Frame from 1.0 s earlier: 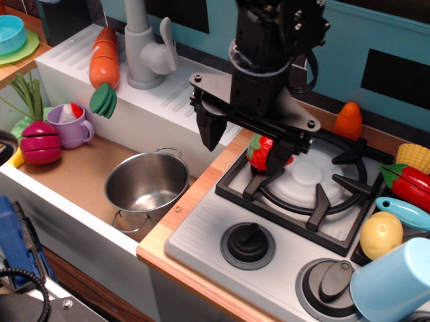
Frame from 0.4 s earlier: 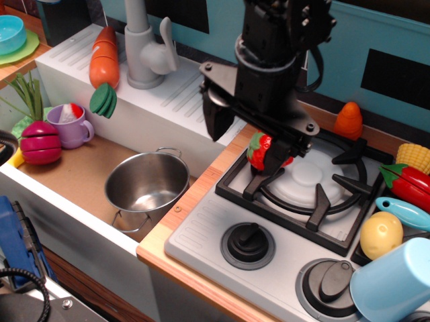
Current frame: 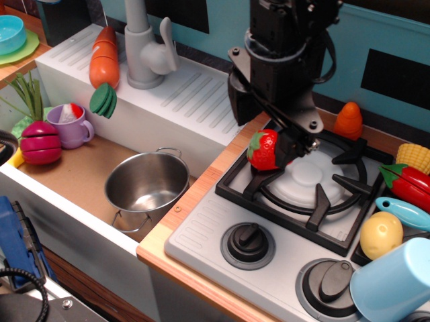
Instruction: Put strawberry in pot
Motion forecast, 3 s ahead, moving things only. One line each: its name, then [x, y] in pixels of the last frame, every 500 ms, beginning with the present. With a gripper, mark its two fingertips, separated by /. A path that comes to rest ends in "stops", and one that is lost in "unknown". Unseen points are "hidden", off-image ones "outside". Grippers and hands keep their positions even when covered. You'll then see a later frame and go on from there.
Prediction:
red toy strawberry: [267, 152] [267, 152] [267, 152] [265, 149] [264, 153] [230, 146] [196, 139]
black robot gripper: [241, 125]/[281, 168] [257, 126]/[284, 169] [263, 130]/[284, 168] [261, 133]/[282, 166] [255, 145]/[275, 176] [222, 138]/[241, 170] [189, 131]/[206, 164]

